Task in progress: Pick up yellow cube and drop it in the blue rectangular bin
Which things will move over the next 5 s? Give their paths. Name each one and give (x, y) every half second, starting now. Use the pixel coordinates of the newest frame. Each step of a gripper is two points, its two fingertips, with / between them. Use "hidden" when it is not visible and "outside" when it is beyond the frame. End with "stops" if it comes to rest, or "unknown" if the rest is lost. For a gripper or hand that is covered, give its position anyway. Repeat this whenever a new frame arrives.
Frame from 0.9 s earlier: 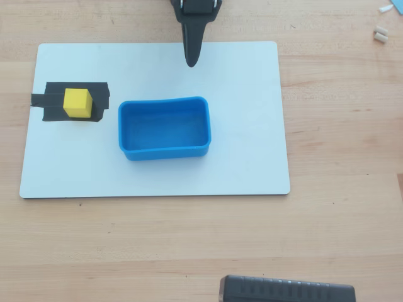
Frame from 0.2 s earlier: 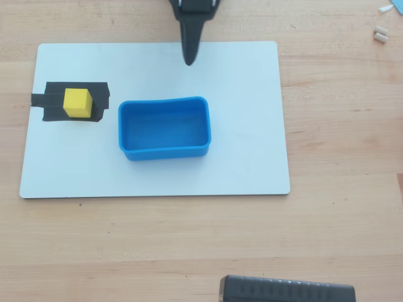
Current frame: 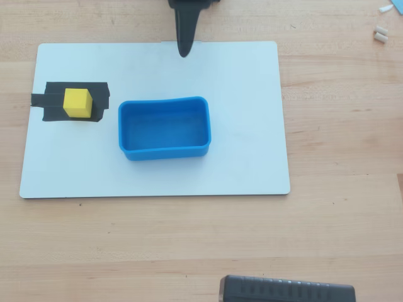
yellow cube: (78, 103) (78, 103) (78, 103) (78, 103) (78, 103) (78, 103) (82, 94) (105, 80) (144, 82) (162, 112) (177, 135)
gripper: (184, 56)/(184, 56) (122, 48)/(122, 48) (92, 65)/(92, 65) (71, 86)/(71, 86) (74, 82)/(68, 109) (82, 87)/(77, 116) (82, 90)/(78, 108) (100, 69)/(96, 88) (158, 71)/(156, 89) (166, 94)/(165, 108) (167, 95)/(166, 115)

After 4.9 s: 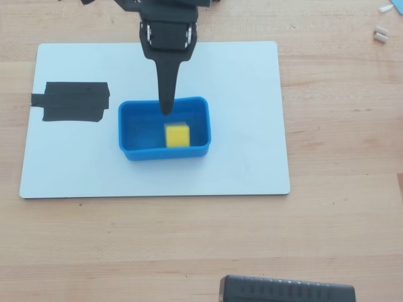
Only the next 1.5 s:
gripper: (167, 95)/(166, 114) (181, 67)/(181, 68) (189, 64)/(189, 64) (192, 68)/(192, 68)

